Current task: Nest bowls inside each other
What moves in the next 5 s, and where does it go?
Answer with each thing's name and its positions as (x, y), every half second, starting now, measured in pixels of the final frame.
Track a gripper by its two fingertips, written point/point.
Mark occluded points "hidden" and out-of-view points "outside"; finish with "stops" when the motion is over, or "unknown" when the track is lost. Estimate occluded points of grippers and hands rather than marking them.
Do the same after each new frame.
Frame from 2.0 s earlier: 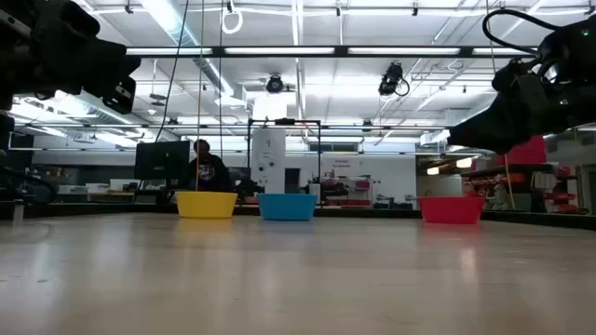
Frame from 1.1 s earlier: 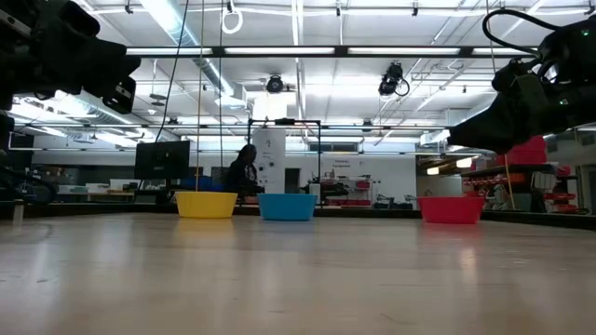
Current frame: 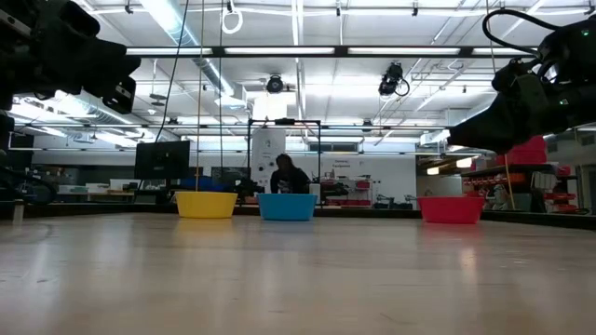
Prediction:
red bowl: (451, 209) (451, 209) (451, 209) (451, 209) (451, 209) (451, 210) (451, 207) (467, 182) (548, 115) hidden hidden
robot's left gripper: (139, 64)/(126, 54) (148, 64)/(138, 55) (159, 68)/(153, 61) (164, 83)/(161, 77) (163, 90)/(160, 86) stops
robot's right gripper: (449, 134)/(447, 142) (449, 134)/(447, 142) (443, 106)/(442, 117) (440, 135)/(440, 141) (435, 181)/(438, 181) (448, 198)/(451, 199) (453, 215)/(454, 215) (443, 186)/(443, 186) (520, 100)/(520, 100) outside outside

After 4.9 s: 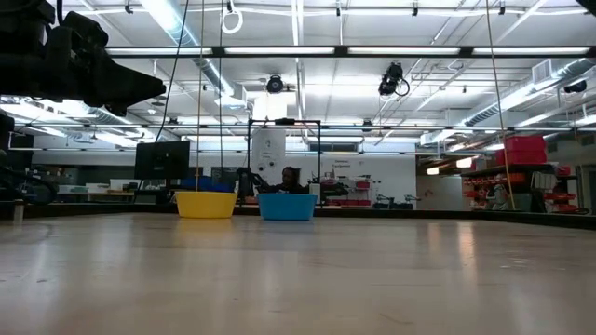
blue bowl: (287, 207) (287, 207) (287, 207) (287, 207) (287, 207) (287, 207) (296, 207) (328, 176) (430, 99) (562, 86) hidden
robot's right gripper: outside outside outside (593, 135)/(575, 140) (322, 141)/(325, 145) (290, 185)/(293, 187) (287, 205)/(289, 204) (320, 188)/(320, 188) (424, 98)/(424, 98) outside outside

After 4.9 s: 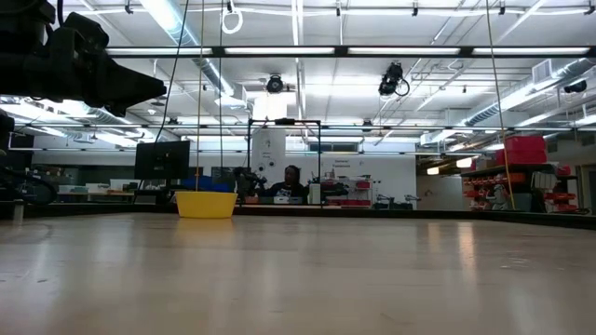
yellow bowl: (206, 205) (206, 205) (206, 205) (206, 205) (206, 205) (206, 205) (206, 205) (206, 205) (206, 205) (207, 201) (211, 192)
robot's left gripper: (164, 91)/(162, 87) (164, 91)/(161, 86) (164, 91)/(161, 86) (164, 91)/(161, 86) (164, 92)/(161, 87) (164, 93)/(161, 89) (165, 94)/(162, 90) (165, 94)/(162, 90) (175, 120)/(176, 118) (194, 166)/(198, 168) (186, 198)/(190, 200)
robot's right gripper: outside outside outside (519, 112)/(521, 114) (248, 80)/(254, 93) (239, 134)/(244, 140) (198, 154)/(203, 159) (217, 172)/(223, 176) (198, 173)/(202, 175) (227, 154)/(231, 154) (262, 125)/(264, 126)

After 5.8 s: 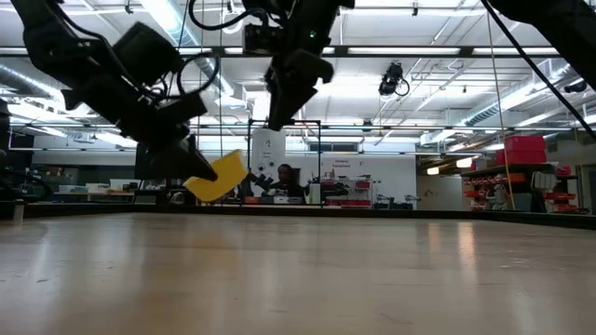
yellow bowl: (217, 177) (243, 181) (268, 185) (278, 182) (296, 175) (338, 156) (388, 129) (464, 102) (573, 86) hidden hidden
robot's left gripper: (216, 172)/(216, 173) (247, 172)/(247, 172) (271, 181)/(271, 181) (268, 172)/(268, 172) (266, 156)/(265, 158) (227, 75)/(224, 85) (180, 81)/(178, 85) (177, 94)/(175, 99) (180, 99)/(178, 102) stops
robot's right gripper: (275, 128)/(270, 127) (281, 127)/(274, 122) (304, 157)/(295, 153) (311, 165)/(304, 161) (316, 172)/(316, 172) (315, 159)/(315, 159) (330, 112)/(330, 112) (465, 96)/(465, 96) outside outside outside

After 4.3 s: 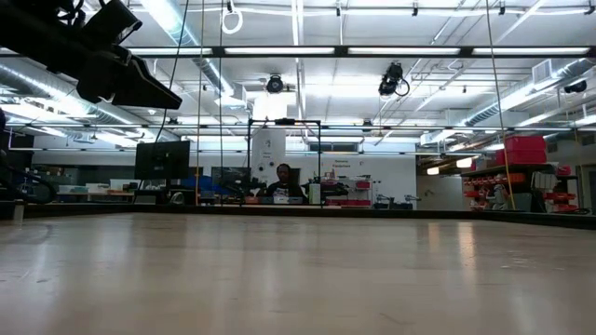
robot's left gripper: (180, 99)/(179, 103) (180, 99)/(178, 103) (180, 99)/(178, 103) (178, 104)/(176, 108) (176, 104)/(176, 109) (169, 100)/(166, 101) (74, 130)/(45, 110) outside outside (69, 150)/(68, 150) (230, 93)/(230, 93)
robot's right gripper: outside outside outside outside outside/(444, 50) (179, 26)/(192, 83) (228, 82)/(234, 115) (254, 107)/(260, 132) (261, 90)/(268, 122) (274, 70)/(281, 105) (308, 55)/(325, 70)

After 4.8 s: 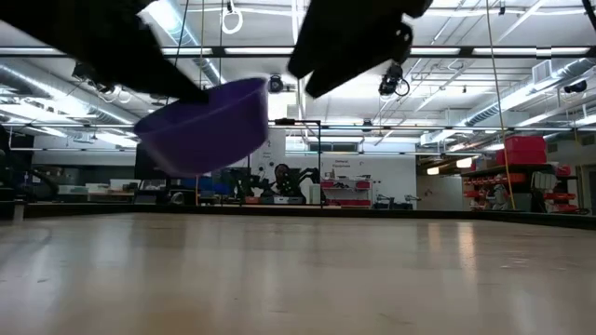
purple bowl: (203, 128) (250, 123) (298, 118) (363, 105) (428, 91) (543, 50) hidden hidden hidden hidden hidden
robot's left gripper: (208, 95)/(208, 95) (257, 104)/(257, 104) (277, 89)/(277, 89) (287, 61)/(288, 61) (239, 29)/(246, 29) (214, 117)/(218, 118) (211, 127)/(213, 128) stops
robot's right gripper: (289, 80)/(304, 100) (301, 59)/(321, 70) (315, 91)/(334, 99) (354, 135)/(354, 135) (408, 127)/(409, 127) (554, 62)/(554, 62) outside outside outside outside outside

